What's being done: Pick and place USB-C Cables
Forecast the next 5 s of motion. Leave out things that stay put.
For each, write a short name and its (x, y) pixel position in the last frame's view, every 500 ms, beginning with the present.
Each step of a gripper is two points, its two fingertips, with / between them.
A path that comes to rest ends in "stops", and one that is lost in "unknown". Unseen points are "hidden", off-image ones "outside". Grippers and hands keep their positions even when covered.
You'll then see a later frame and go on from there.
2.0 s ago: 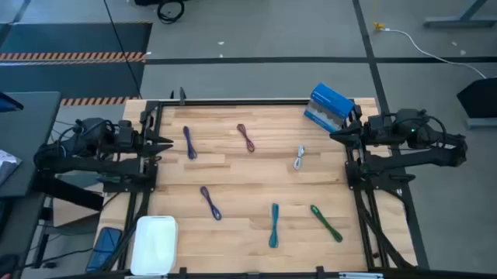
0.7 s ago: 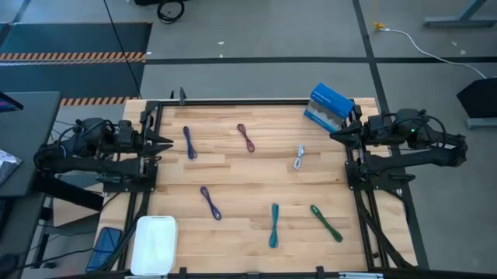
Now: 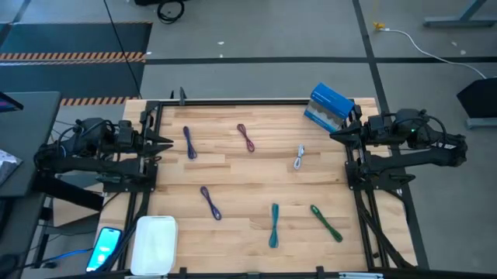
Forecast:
robot's left gripper: (175, 141)/(174, 145) (175, 141)/(174, 145) (175, 141)/(174, 145) (179, 141)/(178, 144) (207, 143)/(208, 146) (215, 150)/(216, 155) (223, 149)/(225, 157) (226, 154)/(229, 162) (229, 153)/(232, 161) (229, 161)/(230, 170) (213, 196)/(208, 204)
robot's right gripper: (329, 137)/(328, 135) (329, 137)/(329, 135) (338, 126)/(337, 124) (322, 133)/(322, 131) (292, 141)/(293, 138) (277, 145)/(277, 142) (270, 149)/(271, 144) (262, 153)/(265, 141) (260, 147)/(264, 135) (261, 142)/(265, 131) (261, 142)/(265, 131)

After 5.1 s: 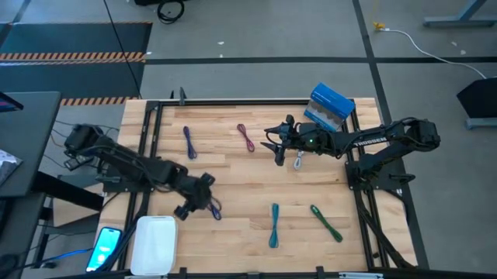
purple coiled cable: (210, 203) (211, 203) (213, 201) (219, 194) (210, 194) (187, 200) (158, 215) (154, 228) hidden hidden hidden
robot's left gripper: (210, 201)/(204, 209) (211, 195)/(206, 201) (209, 196)/(204, 202) (215, 191)/(215, 192) (203, 192)/(203, 193) (176, 207)/(177, 207) (150, 225)/(150, 226) (145, 238)/(146, 238) (143, 244)/(144, 245) (143, 244)/(148, 248) (186, 204)/(189, 211)
robot's right gripper: (261, 143)/(265, 131) (260, 145)/(264, 134) (261, 147)/(265, 136) (261, 147)/(265, 135) (262, 148)/(265, 136) (262, 147)/(265, 136) (262, 149)/(265, 138) (262, 150)/(265, 138) (261, 153)/(265, 141) (261, 155)/(264, 143) (260, 158)/(262, 146)

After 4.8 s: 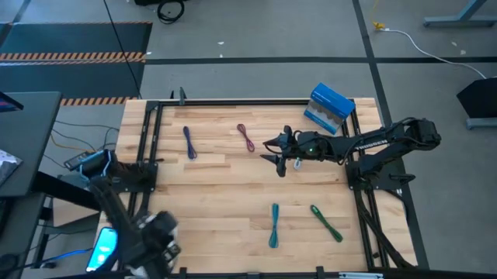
robot's left gripper: (162, 226)/(167, 232) (208, 179)/(210, 186) (235, 144)/(235, 151) (240, 130)/(237, 139) (240, 120)/(237, 129) (223, 124)/(221, 132) (195, 130)/(200, 137) (194, 125)/(201, 130) (183, 142)/(191, 144) (187, 142)/(195, 143) (187, 148)/(195, 148)
robot's right gripper: (260, 156)/(263, 144) (266, 161)/(268, 148) (277, 167)/(279, 155) (276, 167)/(277, 154) (274, 161)/(275, 147) (274, 159)/(275, 145) (275, 164)/(276, 151) (277, 172)/(277, 159) (276, 171)/(277, 158) (275, 170)/(275, 156) (277, 179)/(276, 165)

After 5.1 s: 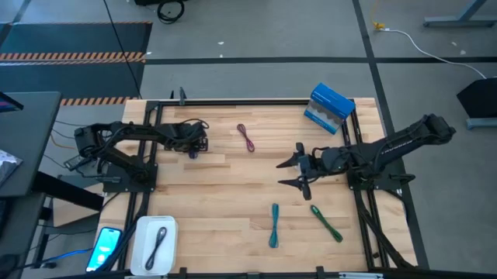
dark blue coiled cable: (191, 143) (200, 144) (216, 151) (196, 184) (169, 211) (159, 220) (154, 225) (153, 235) (154, 239) stops
robot's left gripper: (187, 148)/(195, 148) (195, 149)/(196, 149) (214, 157)/(214, 158) (191, 197)/(192, 198) (168, 218)/(169, 219) (154, 229)/(155, 229) (150, 236)/(151, 237) (151, 246)/(152, 247) (153, 247)/(155, 248) (152, 246)/(157, 249) (188, 232)/(191, 236)
robot's right gripper: (278, 182)/(277, 168) (279, 185)/(278, 171) (279, 184)/(278, 170) (279, 184)/(278, 170) (280, 186)/(278, 171) (282, 193)/(280, 179) (283, 195)/(281, 181) (283, 195)/(281, 181) (283, 195)/(281, 180) (282, 193)/(279, 178) (279, 188)/(277, 173)

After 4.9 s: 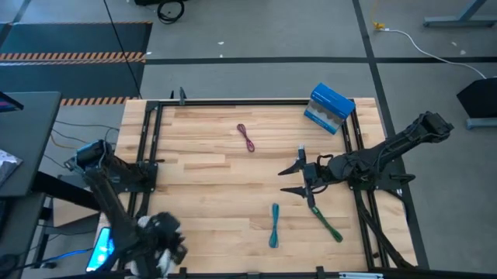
teal coiled cable: (274, 226) (274, 226) (274, 226) (274, 226) (273, 225) (260, 212) (250, 198) (247, 180) (245, 178) (242, 179) (239, 180)
robot's left gripper: (182, 235)/(186, 239) (219, 204)/(221, 209) (255, 189)/(255, 196) (253, 186)/(253, 192) (252, 189)/(252, 195) (252, 189)/(251, 195) (253, 185)/(253, 192) (233, 165)/(236, 177) (236, 165)/(237, 181) (238, 170)/(238, 187) (240, 174)/(240, 191)
robot's right gripper: (280, 189)/(278, 174) (277, 187)/(275, 173) (280, 199)/(276, 186) (284, 215)/(277, 204) (278, 215)/(272, 205) (271, 206)/(271, 205) (264, 190)/(264, 189) (268, 171)/(268, 170) (267, 178)/(267, 178) (264, 175)/(264, 174) (260, 174)/(260, 173)

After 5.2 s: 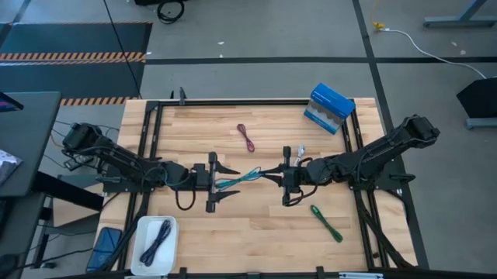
teal coiled cable: (238, 179) (239, 177) (240, 175) (225, 184) (185, 201) (160, 223) (151, 249) (154, 248) (157, 248) stops
robot's left gripper: (240, 173)/(240, 191) (240, 174)/(240, 181) (240, 173)/(240, 175) (229, 178)/(230, 180) (187, 200)/(187, 202) (145, 225)/(146, 226) (147, 246)/(149, 248) (148, 244)/(150, 246) (149, 241)/(155, 248) (169, 225)/(174, 231) (220, 181)/(222, 190)
robot's right gripper: (260, 174)/(260, 173) (260, 175)/(260, 173) (260, 176)/(260, 174) (262, 178)/(263, 169) (269, 166)/(270, 157) (269, 168)/(271, 159) (271, 174)/(272, 165) (272, 178)/(273, 169) (272, 178)/(272, 168) (271, 175)/(272, 165) (269, 180)/(269, 171)

